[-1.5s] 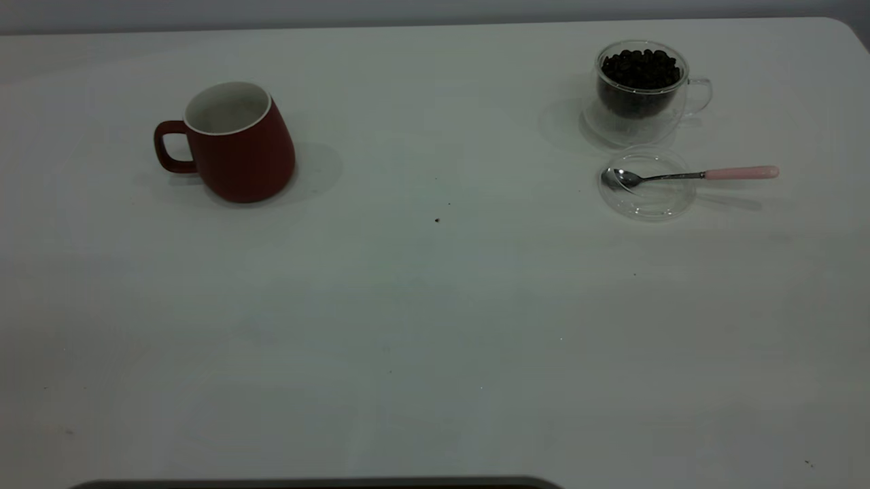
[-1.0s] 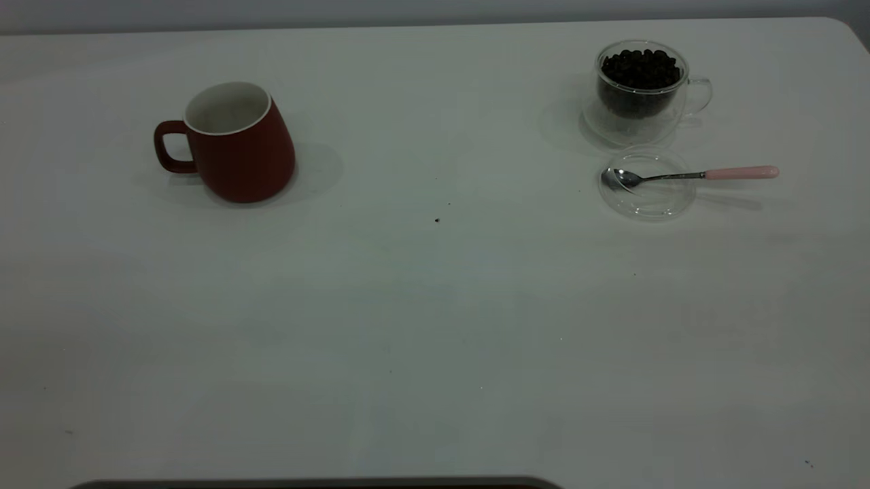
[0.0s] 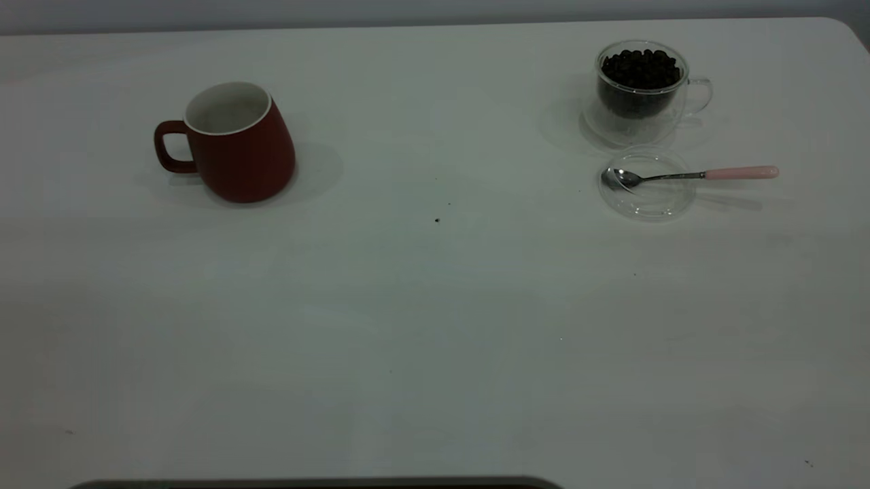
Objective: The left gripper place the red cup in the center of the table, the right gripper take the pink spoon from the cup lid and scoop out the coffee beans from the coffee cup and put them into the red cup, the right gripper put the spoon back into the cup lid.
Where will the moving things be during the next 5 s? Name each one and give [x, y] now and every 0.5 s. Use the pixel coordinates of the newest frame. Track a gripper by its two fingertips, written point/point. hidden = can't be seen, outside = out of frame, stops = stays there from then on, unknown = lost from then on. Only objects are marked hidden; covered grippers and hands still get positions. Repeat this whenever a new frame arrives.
red cup: [232, 141] [232, 141] [232, 141] [232, 141] [304, 135] [378, 129] [389, 130] [399, 131] [406, 132] stops
robot's left gripper: outside outside outside [118, 87]/[137, 127] [203, 118]/[207, 153] [332, 111]/[333, 148] [352, 92]/[355, 128] outside outside outside outside

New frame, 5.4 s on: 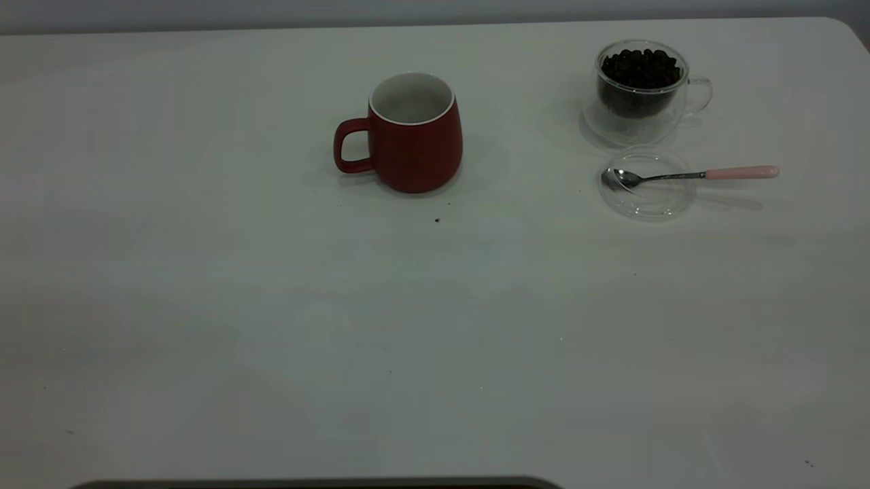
robot's right gripper: outside outside outside outside outside outside outside outside [760, 111]/[812, 133] [813, 135]/[844, 172] [781, 135]/[797, 177]

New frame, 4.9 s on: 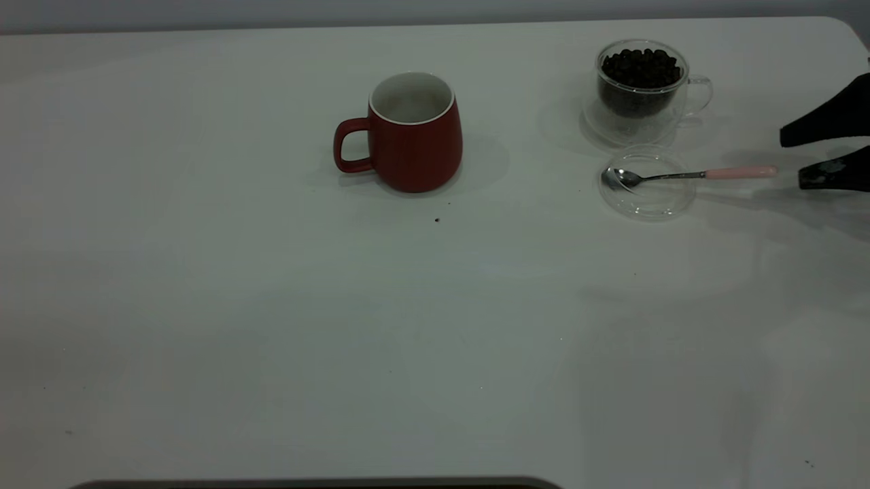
pink-handled spoon: [689, 175] [689, 175] [689, 175] [730, 144] [704, 3] [704, 39] [707, 68] [723, 58] [744, 36] [742, 18] [620, 14]
spoonful of coffee beans: [642, 71] [642, 71] [642, 71] [642, 71] [642, 71] [642, 74] [643, 76] [654, 70] [674, 45] [672, 27] [551, 28]
robot's right gripper: [788, 139]/[806, 179] [729, 147]/[744, 188] [719, 161]/[729, 188] [763, 148]/[765, 154] outside [750, 45]/[754, 51] [738, 63]/[741, 70] [758, 44]/[761, 51] [773, 38]/[775, 45] [804, 10]/[805, 18] [662, 7]/[663, 15]

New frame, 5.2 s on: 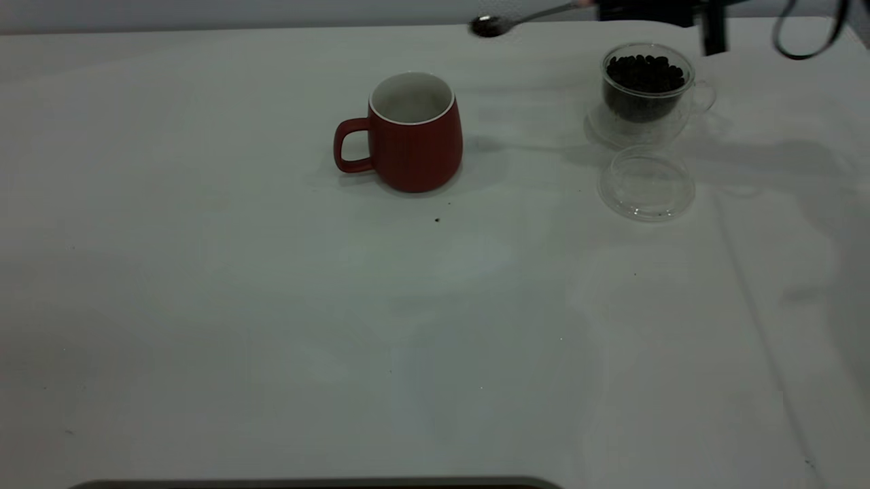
pink-handled spoon: [555, 9] [491, 42] [468, 19] [525, 5] [658, 74] [714, 149] [708, 170] [700, 177] [687, 178] stops
spoonful of coffee beans: [485, 26] [424, 65] hidden hidden hidden hidden hidden hidden hidden hidden hidden
robot's right gripper: [601, 0]/[603, 9] [519, 30]/[523, 37] [510, 35]/[514, 38] outside [780, 43]/[782, 49] [752, 147]/[755, 152] [741, 166]/[745, 173] [730, 149]/[749, 182] [729, 148]/[758, 170] [749, 47]/[771, 79] outside

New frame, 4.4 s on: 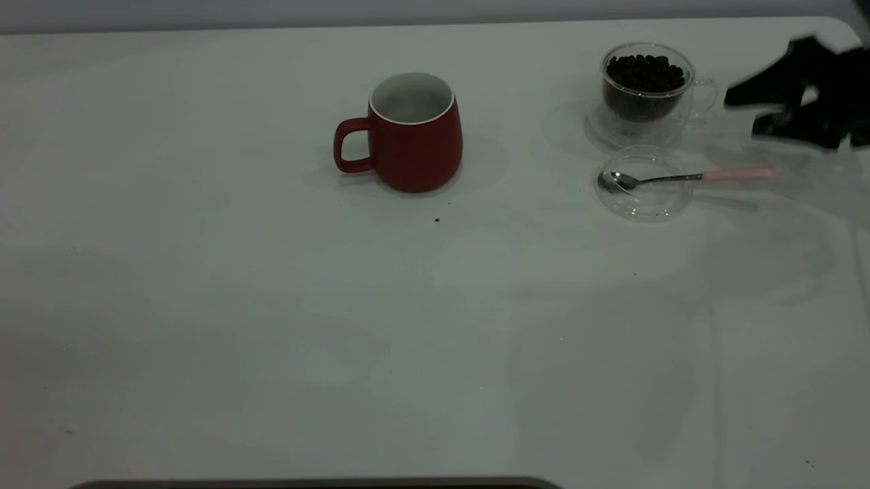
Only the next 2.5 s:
robot's right gripper: [732, 99]/[758, 128] outside outside outside outside outside

